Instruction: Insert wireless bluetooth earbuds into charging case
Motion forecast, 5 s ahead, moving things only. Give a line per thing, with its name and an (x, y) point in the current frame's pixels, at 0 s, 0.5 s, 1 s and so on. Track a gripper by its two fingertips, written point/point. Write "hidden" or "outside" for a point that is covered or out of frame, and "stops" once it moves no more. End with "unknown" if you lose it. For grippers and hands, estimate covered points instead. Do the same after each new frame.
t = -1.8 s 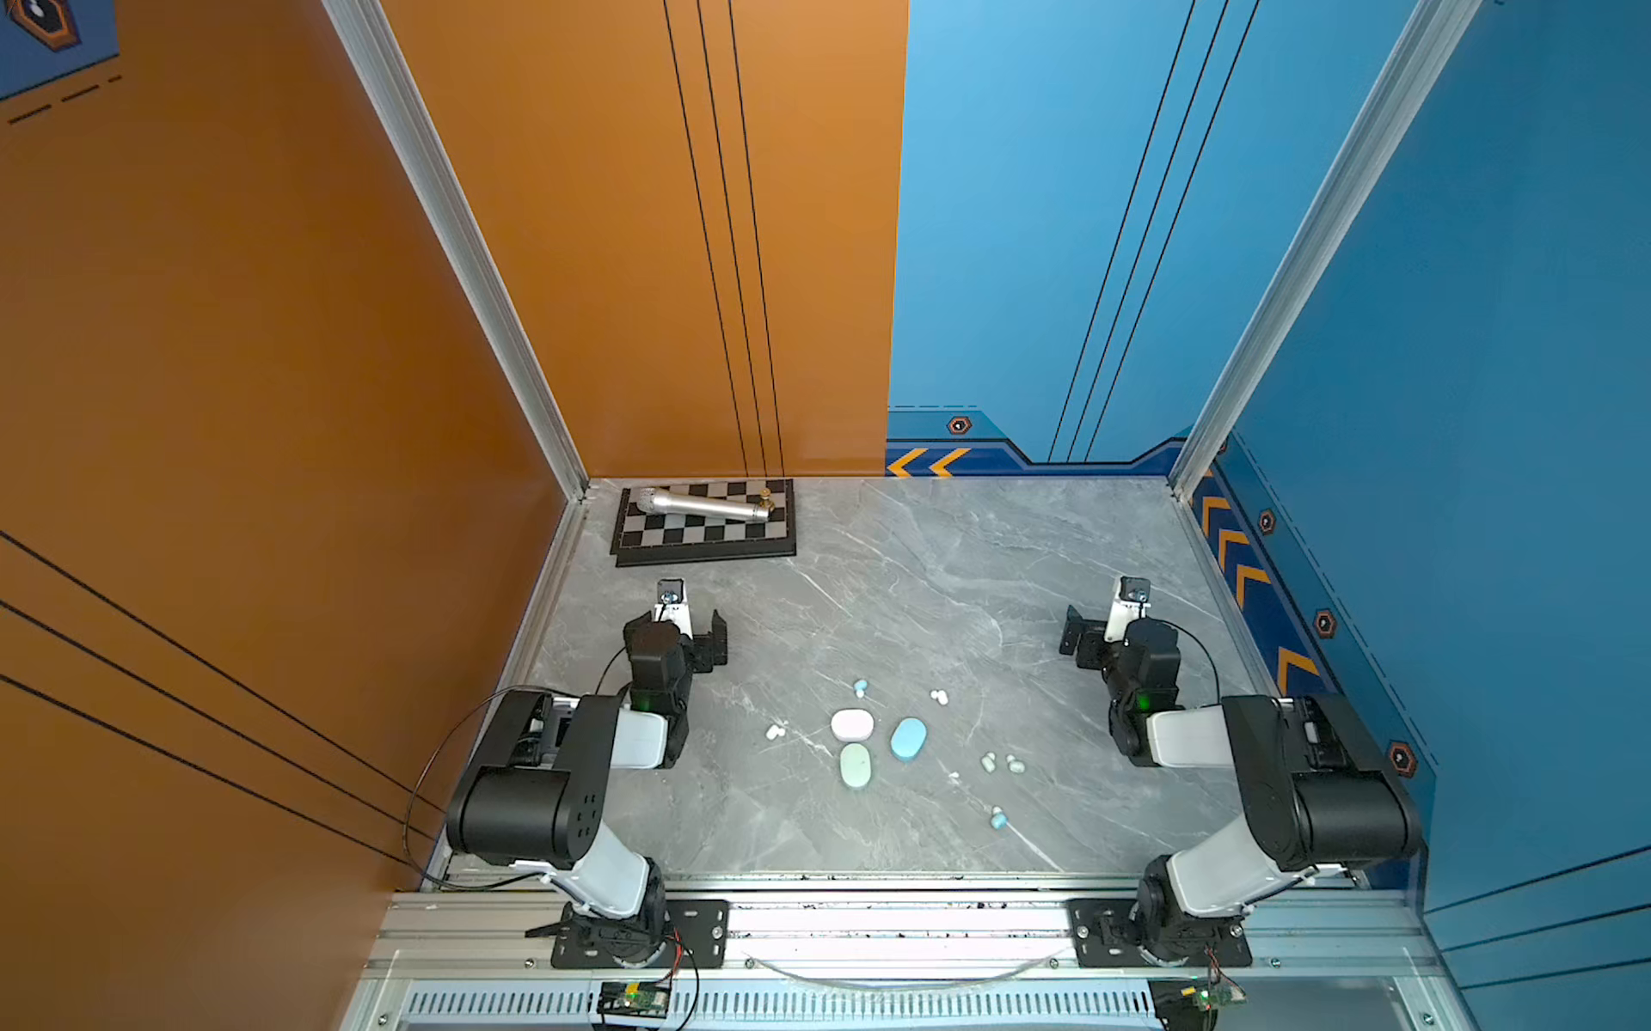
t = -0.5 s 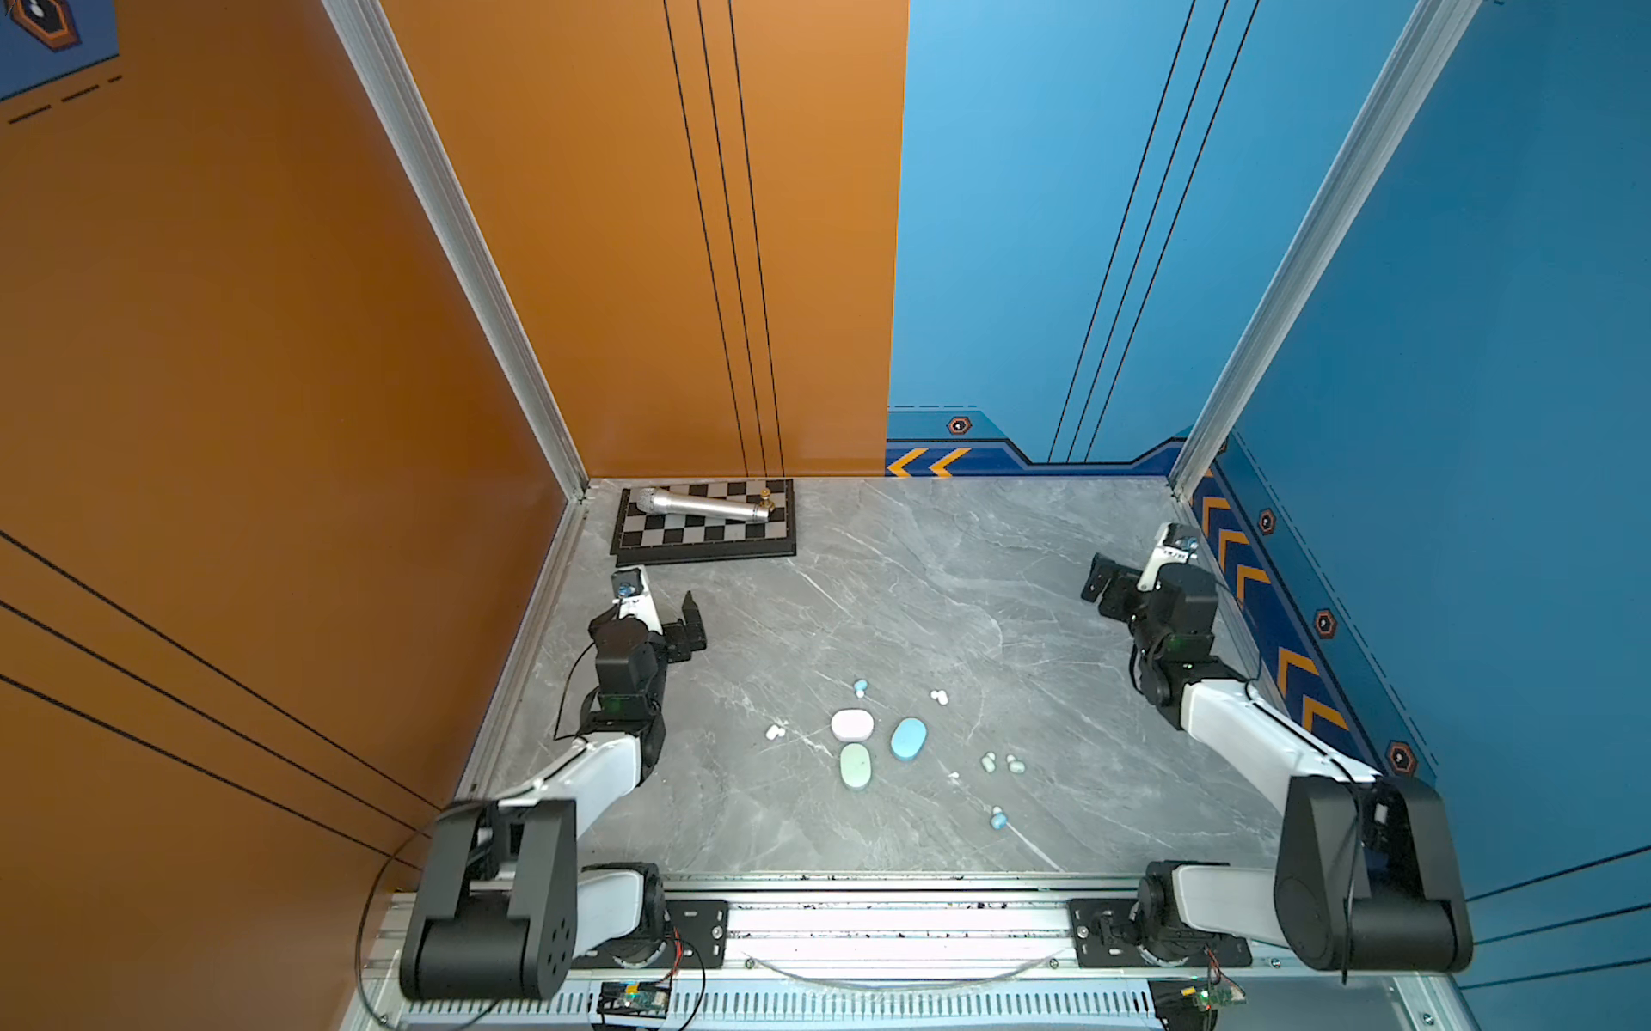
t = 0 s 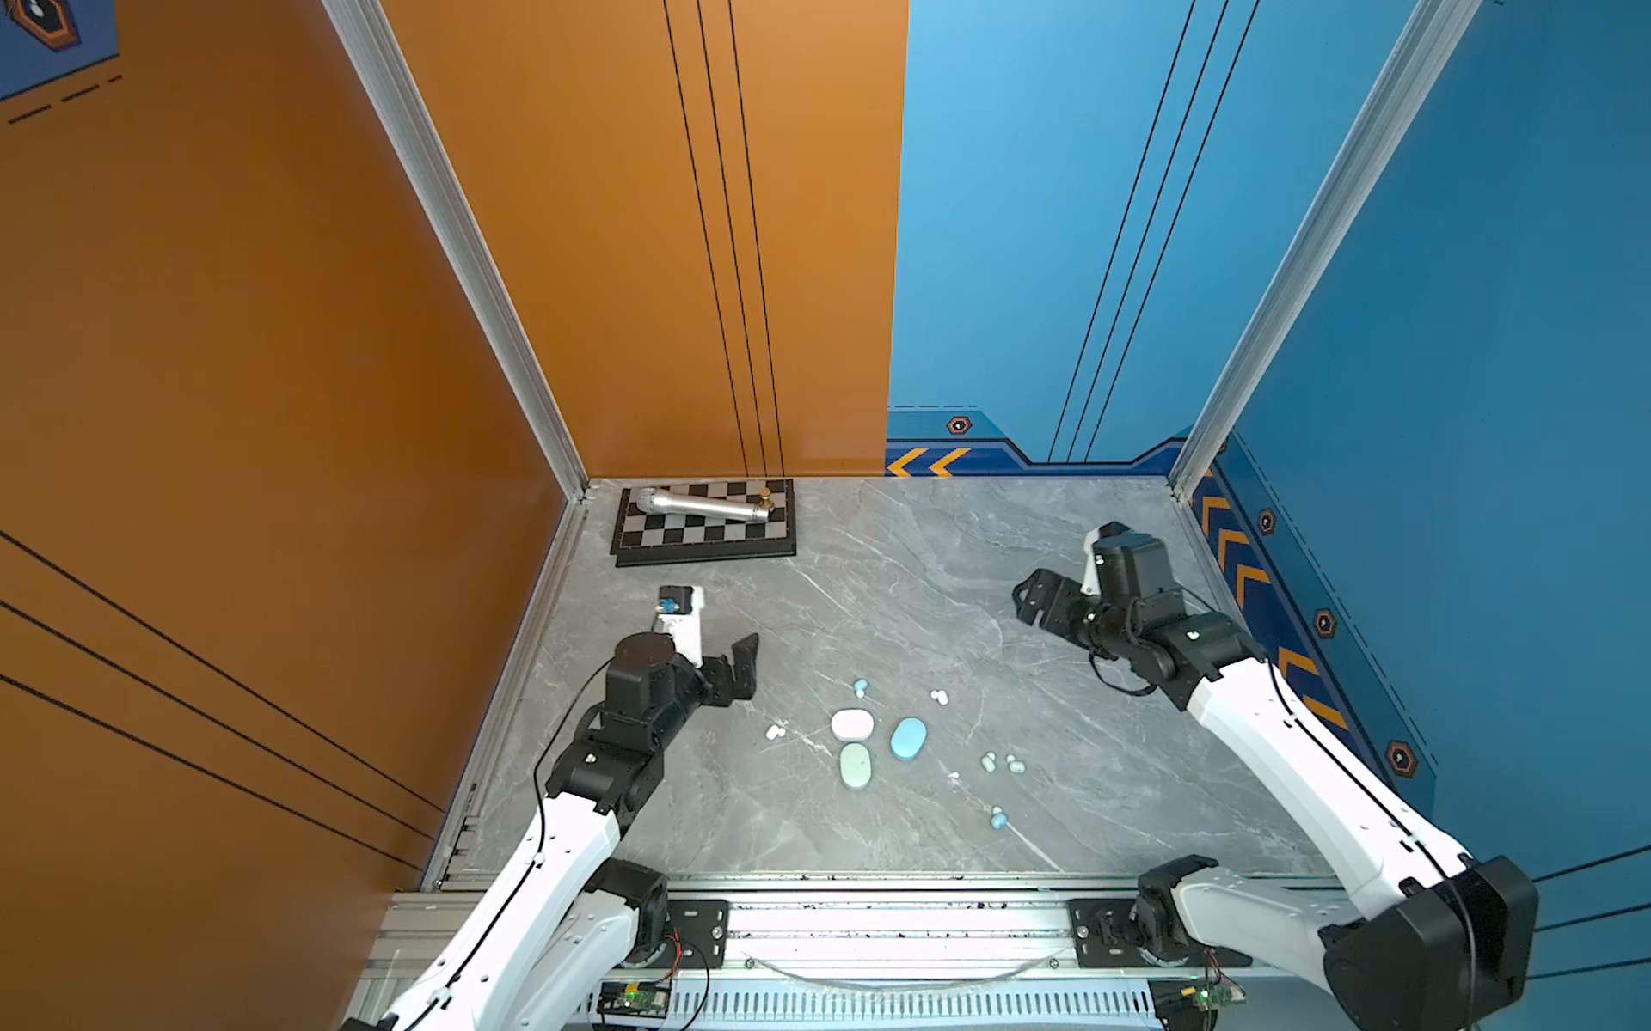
mint green charging case: (854, 766) (854, 766) hidden hidden hidden hidden (921, 678) (918, 671) (915, 666) (913, 657) (913, 650)
robot's left gripper: (692, 634)/(756, 639) (735, 673)/(795, 712) (704, 678)/(769, 713) (701, 680)/(767, 716) (702, 683)/(768, 716) (749, 665)/(810, 680) (814, 667)/(867, 673) (832, 677)/(878, 680) (869, 662)/(900, 663) (888, 658)/(912, 659) (884, 656)/(908, 656)
robot's right gripper: (1017, 593)/(1072, 617) (880, 745)/(944, 730) (846, 783)/(901, 768) (844, 778)/(881, 770) (848, 777)/(872, 771) (891, 714)/(914, 703) (924, 700)/(945, 690) (923, 694)/(942, 687) (918, 682)/(934, 678) (917, 674)/(932, 671) (919, 668)/(934, 665)

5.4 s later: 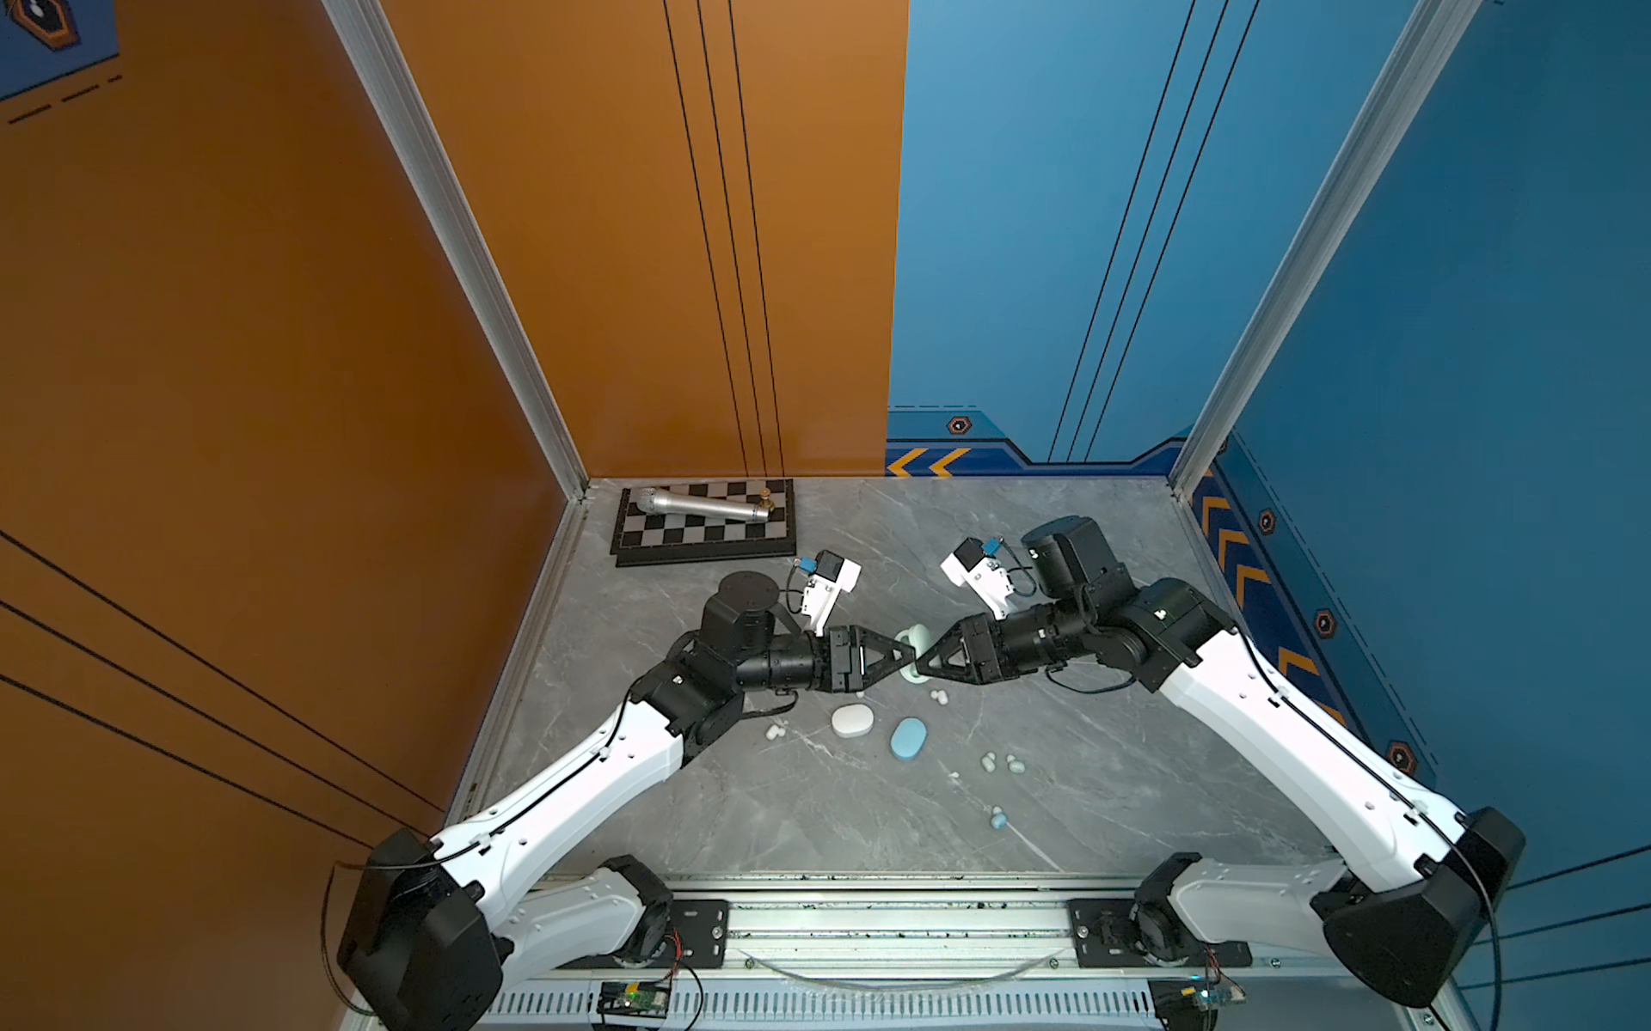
mint green charging case: (913, 652) (911, 639) (906, 636) (904, 633) (905, 631) (898, 621) (887, 619) (880, 620) (879, 621) (881, 620) (889, 609)
robot's left gripper: (898, 656)/(915, 656) (893, 655)/(909, 654) (897, 656)/(908, 655) (898, 651)/(910, 650) (902, 641)/(909, 641) (890, 628)/(898, 626) (870, 631)/(880, 626) (875, 632)/(885, 626) (872, 637)/(882, 632) (869, 636)/(879, 630) (874, 624)/(884, 619)
robot's right gripper: (920, 667)/(934, 665) (919, 653)/(934, 652) (913, 650)/(927, 649) (912, 650)/(925, 650) (912, 648)/(925, 648) (930, 617)/(964, 617) (903, 647)/(958, 621) (885, 646)/(941, 618) (887, 645)/(942, 619) (914, 625)/(966, 609) (902, 631)/(937, 621)

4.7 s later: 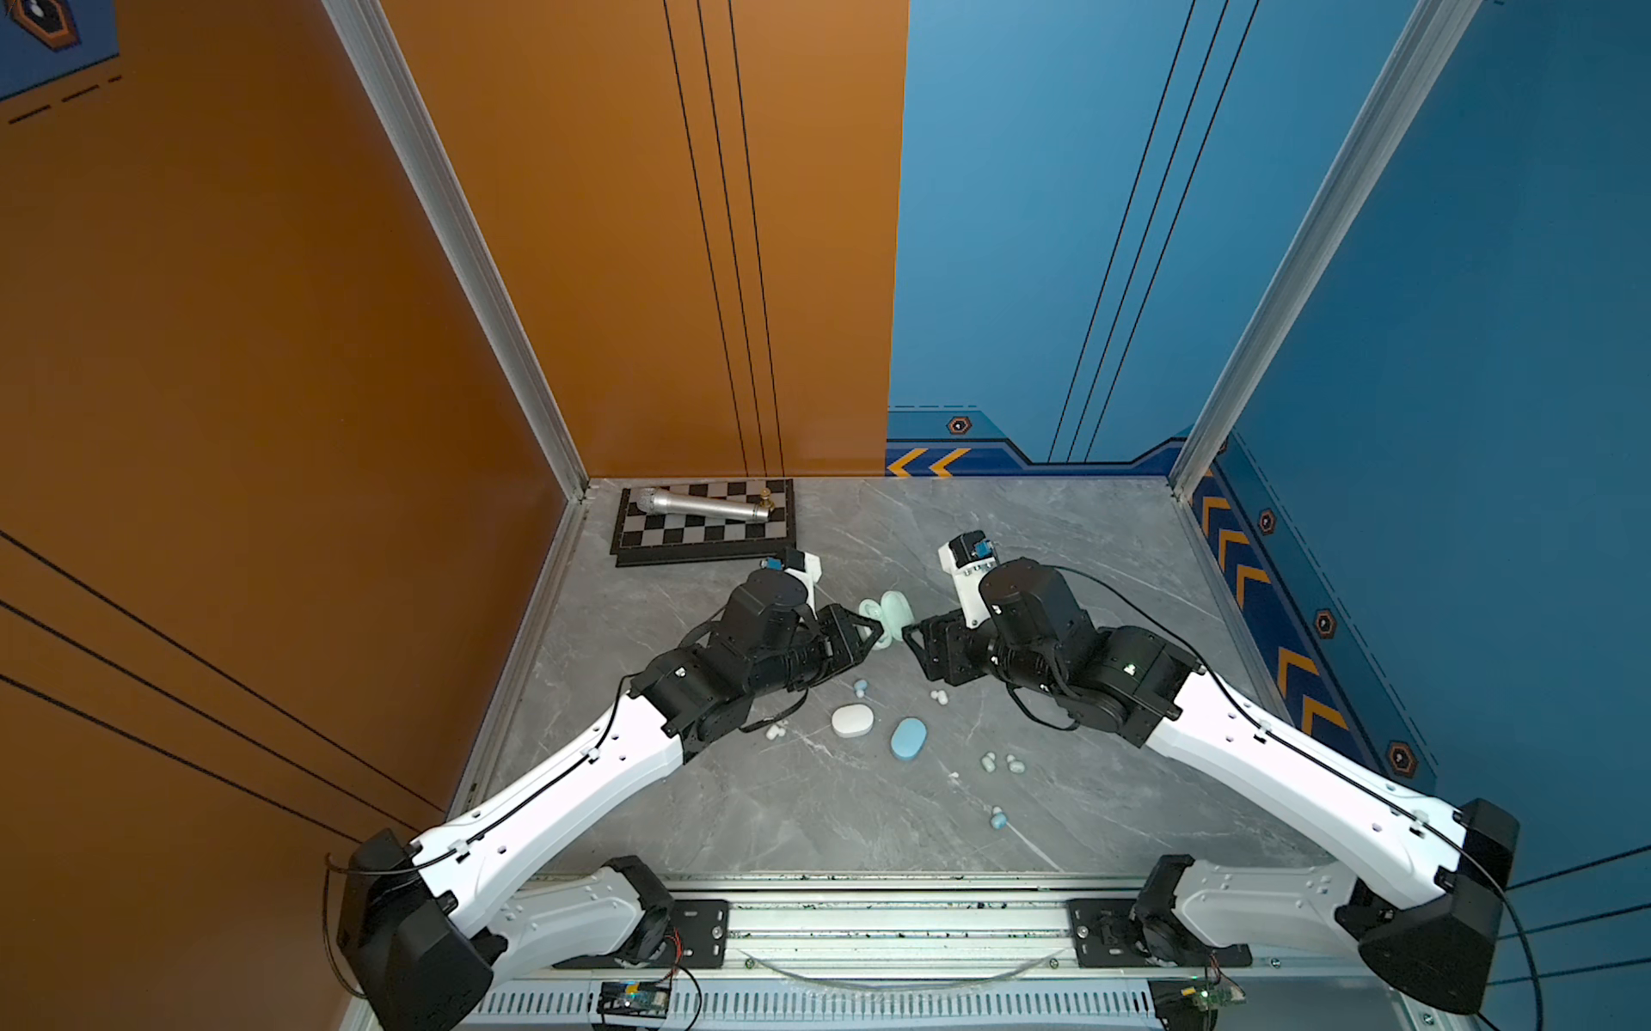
mint green charging case: (885, 619) (893, 603) (895, 603) (897, 603) (898, 603) (908, 628) (914, 660) (911, 693) (912, 693) (912, 693) (909, 678)
robot's left gripper: (871, 634)/(881, 628) (875, 619)/(885, 613) (880, 622)/(890, 616) (884, 621)/(893, 616) (886, 624)/(896, 619) (834, 621)/(872, 605) (842, 593)/(873, 643) (902, 646)/(912, 696) (905, 649)/(913, 692) (910, 659)/(914, 680) (911, 660)/(912, 666)
robot's right gripper: (905, 632)/(950, 618) (908, 628)/(929, 622) (908, 624)/(929, 619) (910, 617)/(928, 612) (917, 609)/(920, 609) (936, 608)/(939, 607) (932, 663)/(935, 660) stops

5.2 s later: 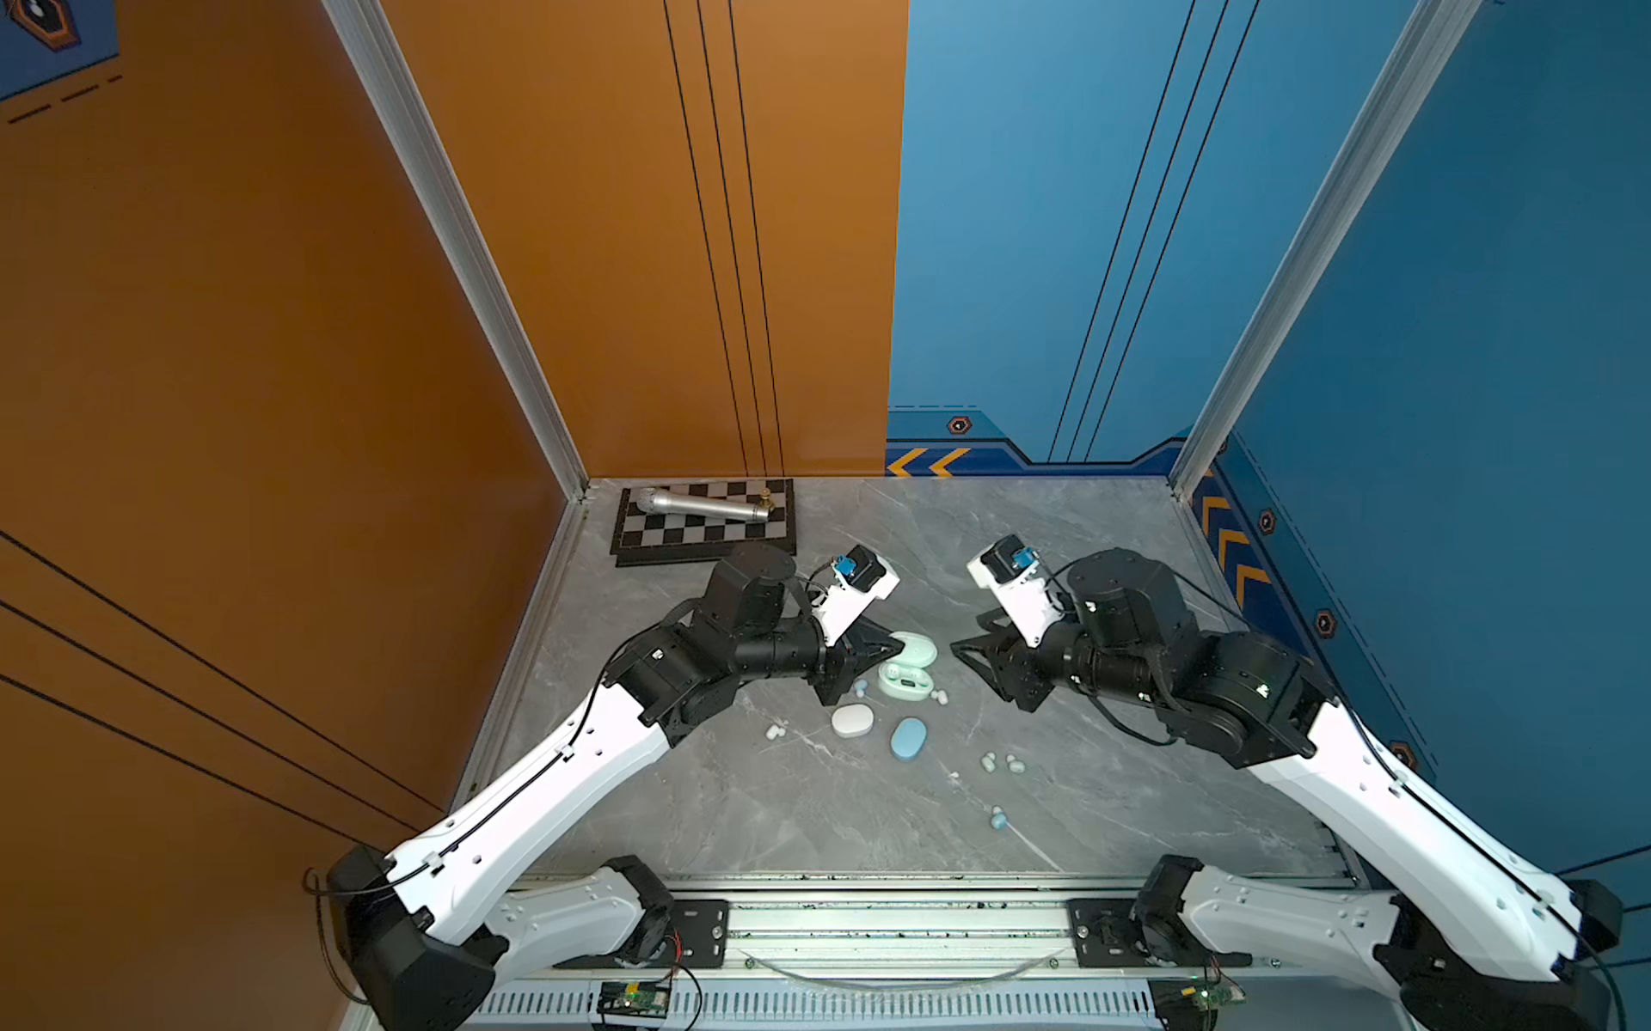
mint green charging case: (908, 668) (875, 650) (859, 655) (857, 659) (854, 658) (852, 655) stops
blue charging case: (908, 737) (908, 737) (908, 737) (908, 737) (908, 737) (906, 737) (889, 737) (876, 740) stops
mint green earbud: (988, 760) (988, 760) (988, 760) (988, 760) (984, 758) (964, 745) (947, 740) stops
robot's left gripper: (897, 641)/(900, 646) (858, 630)/(863, 633) (841, 637)/(845, 639) (839, 642)/(843, 645) (835, 641)/(840, 643) (834, 640)/(839, 643) stops
robot's right gripper: (953, 649)/(978, 624) (1017, 642)/(1063, 645) (980, 739)/(1030, 750) (957, 753)/(1004, 771) (948, 753)/(994, 770) (929, 737)/(972, 747) (906, 731)/(949, 734) (890, 732)/(929, 729) (886, 723)/(922, 723) (952, 712)/(981, 734) (948, 710)/(967, 735)

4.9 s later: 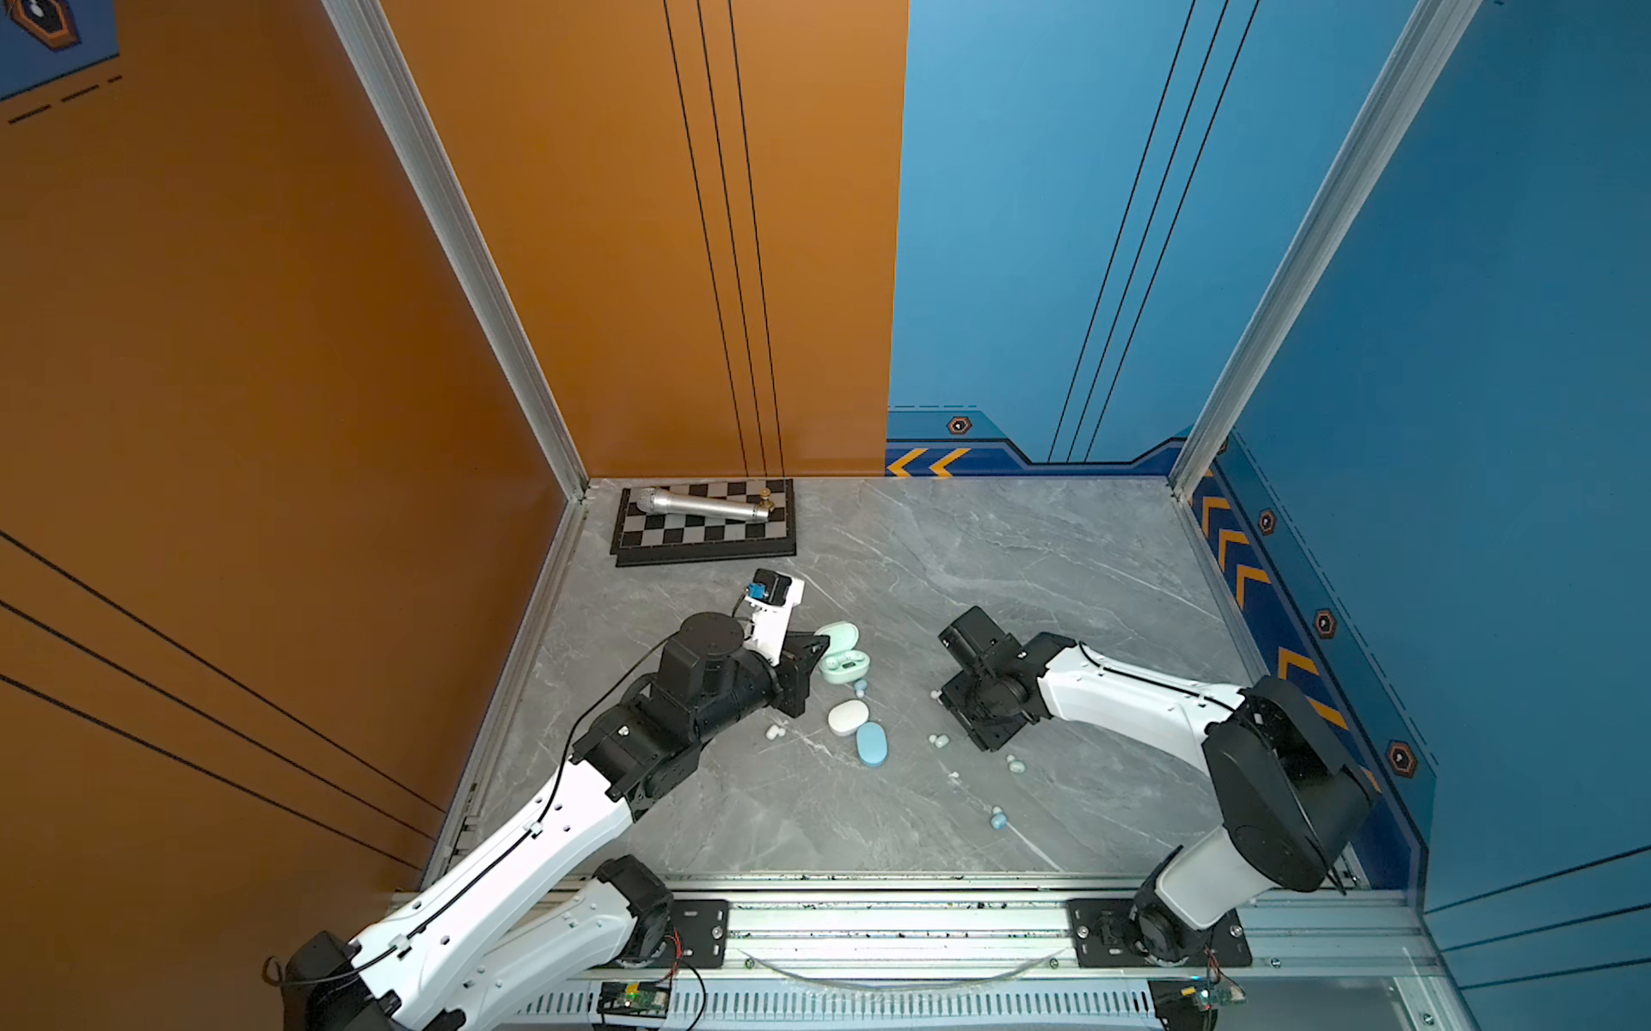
mint green charging case: (841, 655) (841, 655) (840, 655) (838, 657) (836, 657) (836, 661) (867, 673) (901, 675) (913, 668) stops
mint green earbud: (939, 740) (939, 740) (938, 740) (936, 740) (932, 740) (929, 715) hidden (951, 663) (934, 675) stops
robot's left gripper: (821, 638)/(826, 640) (822, 637)/(827, 640) (821, 640)/(826, 642) (819, 640)/(824, 643) (816, 643)/(821, 645) (815, 643)/(820, 645) (851, 656)/(855, 659) (892, 654)/(896, 659) (904, 646)/(908, 651) stops
robot's right gripper: (951, 708)/(971, 733) (937, 725)/(956, 750) (941, 731)/(954, 748) (939, 730)/(950, 745) (940, 735)/(947, 743) (937, 715)/(942, 720) (954, 657)/(961, 660) (954, 654)/(963, 655) (934, 664)/(942, 664) stops

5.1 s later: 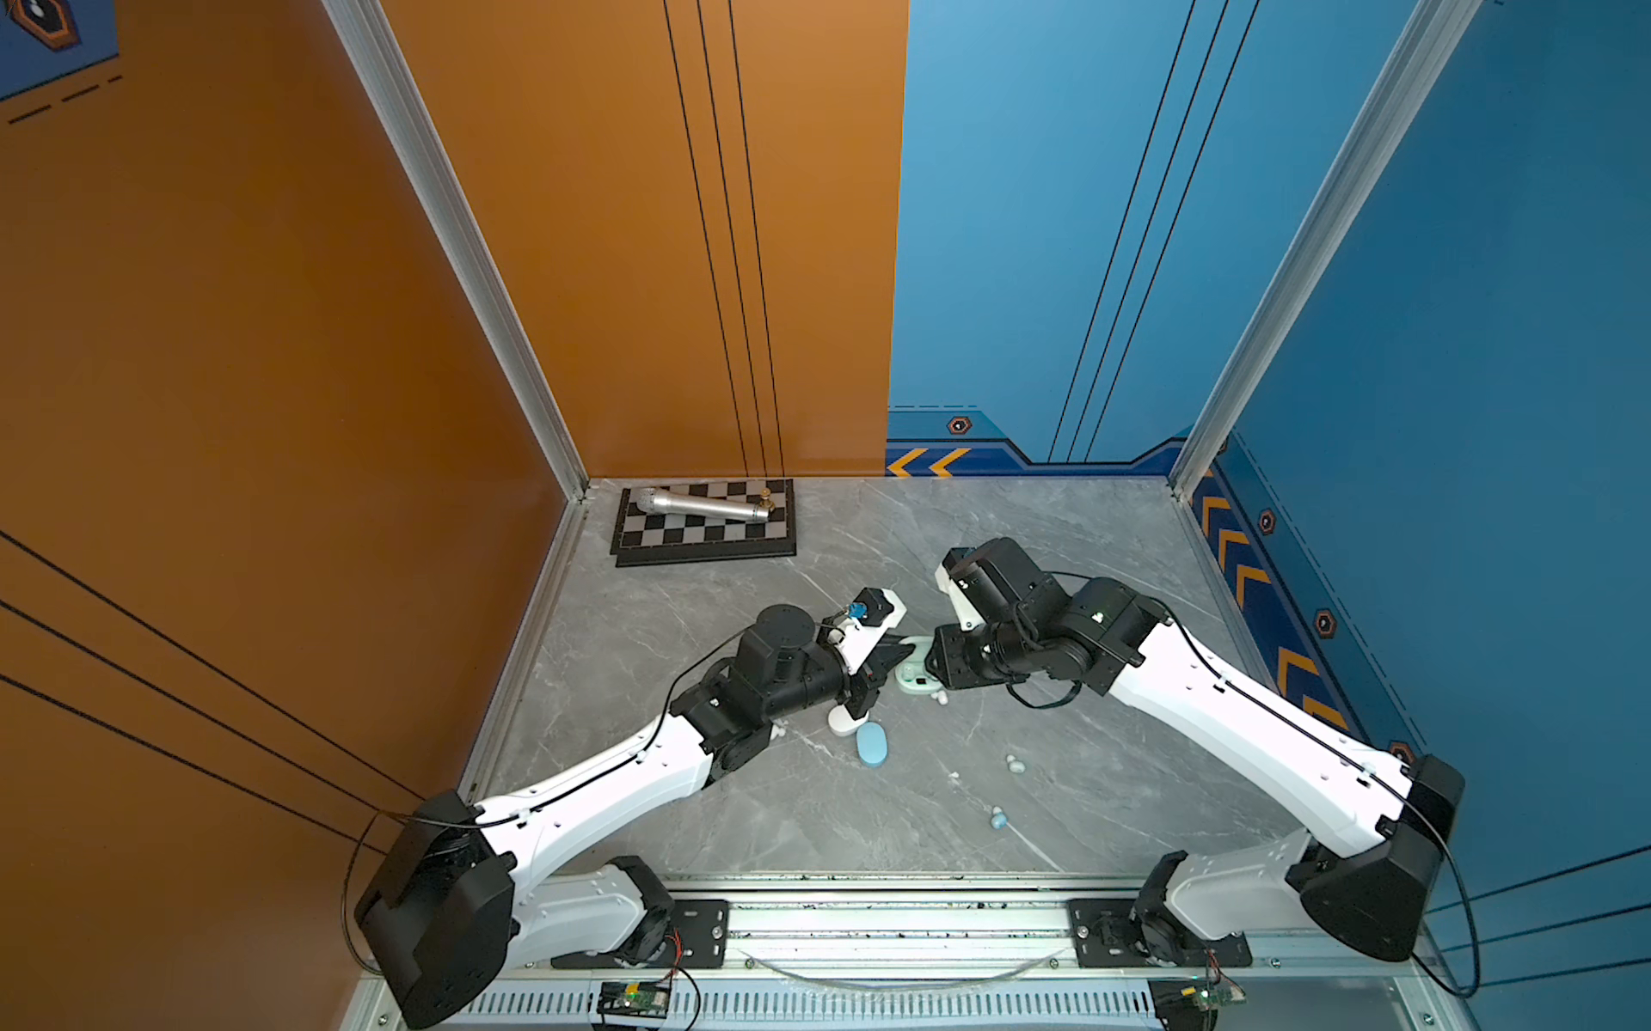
robot's right gripper: (927, 665)/(946, 663) (925, 664)/(948, 661) (920, 666)/(946, 663) (921, 665)/(941, 662) (921, 661)/(944, 659) (1046, 671)/(1076, 687) (1012, 746)/(1051, 761) (1013, 760)/(1034, 786) (1007, 750)/(1019, 769) stops

